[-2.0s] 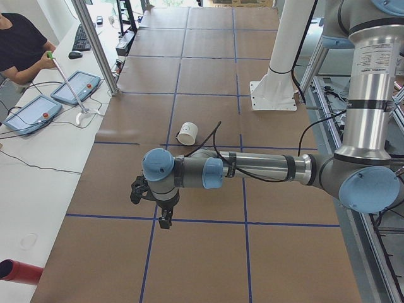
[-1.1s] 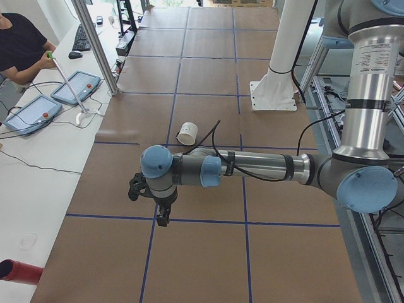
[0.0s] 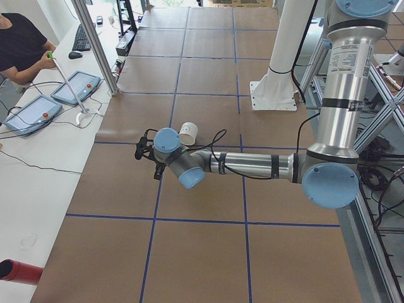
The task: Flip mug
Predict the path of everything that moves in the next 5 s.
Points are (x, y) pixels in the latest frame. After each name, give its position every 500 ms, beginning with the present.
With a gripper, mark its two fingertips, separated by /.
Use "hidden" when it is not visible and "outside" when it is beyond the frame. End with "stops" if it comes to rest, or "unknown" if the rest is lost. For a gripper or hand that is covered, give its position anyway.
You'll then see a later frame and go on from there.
robot's left gripper: (159, 174)/(165, 156) (161, 163)/(167, 145) (167, 155)/(170, 137) (171, 154)/(172, 136) (174, 147)/(174, 129) (180, 143)/(180, 126) (185, 143)/(187, 126) (184, 140)/(187, 124) (183, 137)/(186, 123) stops

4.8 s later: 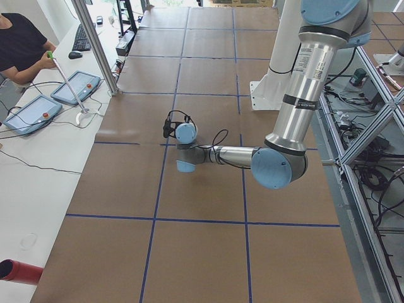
white mug with black handle: (187, 134) (187, 134) (189, 131) (191, 128) (192, 121) (190, 106) (187, 92) hidden (187, 74) (189, 79) (192, 83)
robot's left gripper: (184, 136)/(186, 123) (185, 133)/(187, 124) (186, 128)/(187, 123) (188, 123)/(188, 122) (191, 116)/(191, 115) (188, 103)/(188, 101) (184, 89)/(184, 88) (184, 75)/(184, 74) (187, 69)/(188, 68) (191, 73)/(191, 73) (193, 80)/(193, 79)

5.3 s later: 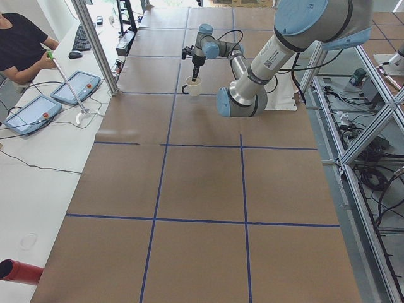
robot's left gripper: (193, 82)/(193, 81) (195, 82)/(195, 81) (195, 83)/(196, 82) (195, 84)/(196, 80) (195, 83)/(197, 75) (193, 76)/(195, 67) (187, 78)/(191, 68) (178, 90)/(184, 81) (165, 115)/(171, 104) (157, 145)/(164, 131) (149, 188)/(158, 170)

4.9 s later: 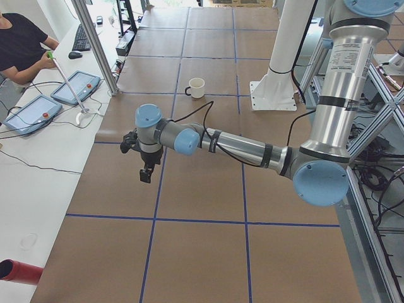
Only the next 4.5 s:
robot's left gripper: (149, 180)/(158, 163) (156, 209)/(164, 189) (162, 221)/(167, 199) (168, 222)/(172, 199) (168, 220)/(172, 198) stops

